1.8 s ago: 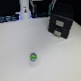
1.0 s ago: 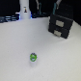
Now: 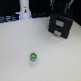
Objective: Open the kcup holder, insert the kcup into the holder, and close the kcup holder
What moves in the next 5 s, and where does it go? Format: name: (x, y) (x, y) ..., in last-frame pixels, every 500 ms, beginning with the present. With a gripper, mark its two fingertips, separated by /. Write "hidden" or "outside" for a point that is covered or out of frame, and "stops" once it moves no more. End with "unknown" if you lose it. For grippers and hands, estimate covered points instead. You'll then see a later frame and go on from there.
black k-cup holder drawer with silver handle: (61, 22) (61, 22) (61, 22) (61, 22) (61, 22) (61, 22) (61, 23) (60, 24) (60, 26) (59, 28) (59, 29)
robot gripper: (53, 10)/(65, 13) (56, 12)/(67, 16) (57, 18)/(67, 22) (56, 20)/(66, 23) (56, 22)/(66, 25) (56, 24)/(65, 26) (56, 25)/(64, 27) (55, 26)/(63, 29) (54, 30)/(63, 33) (52, 34)/(62, 37) (50, 37)/(60, 42)

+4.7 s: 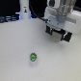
black k-cup holder drawer with silver handle: (59, 29) (59, 30) (58, 31) (58, 32) stops
robot gripper: (52, 35)/(62, 39) (49, 38)/(59, 45) (46, 41)/(57, 51) (40, 44)/(52, 57) (35, 47)/(42, 64) (33, 51)/(37, 69) (33, 54)/(35, 71) (33, 54)/(34, 71) (33, 54)/(34, 71) (33, 56)/(34, 70) (33, 56)/(34, 66)

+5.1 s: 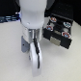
white k-cup with green lid: (33, 60) (38, 50) (45, 40) (54, 28) (60, 21) (64, 17) (64, 18) (62, 21) (61, 22) (61, 22) (61, 21)
robot gripper: (33, 56)/(34, 65) (37, 45)/(40, 56) (43, 35)/(48, 44) (50, 24)/(57, 28) (56, 18)/(64, 21) (60, 15)/(68, 18) (60, 16)/(68, 18) (58, 19)/(66, 22) (58, 20)/(66, 23) (57, 19)/(65, 22) (57, 19)/(65, 22)

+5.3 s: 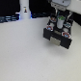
white k-cup with green lid: (60, 22) (60, 23) (59, 25) (59, 26) (59, 27) (59, 27) (59, 27) hidden hidden hidden hidden
black k-cup holder drawer with silver handle: (58, 32) (58, 32) (58, 32) (58, 32) (58, 32) (58, 32) (58, 32) (58, 32) (58, 32) (59, 31) (59, 29)
robot gripper: (57, 20)/(65, 22) (56, 21)/(64, 23) (56, 22)/(64, 24) (55, 23)/(65, 25) (56, 21)/(69, 25) (53, 23)/(67, 27) (51, 27)/(66, 31) (51, 34)/(65, 38) (50, 40)/(65, 45) (52, 42)/(66, 46) (55, 40)/(68, 42)

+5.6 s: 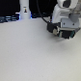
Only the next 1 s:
black k-cup holder drawer with silver handle: (60, 27) (60, 25) (61, 23)
robot gripper: (59, 37)/(71, 38) (61, 33)/(72, 33) (62, 29)/(72, 29)

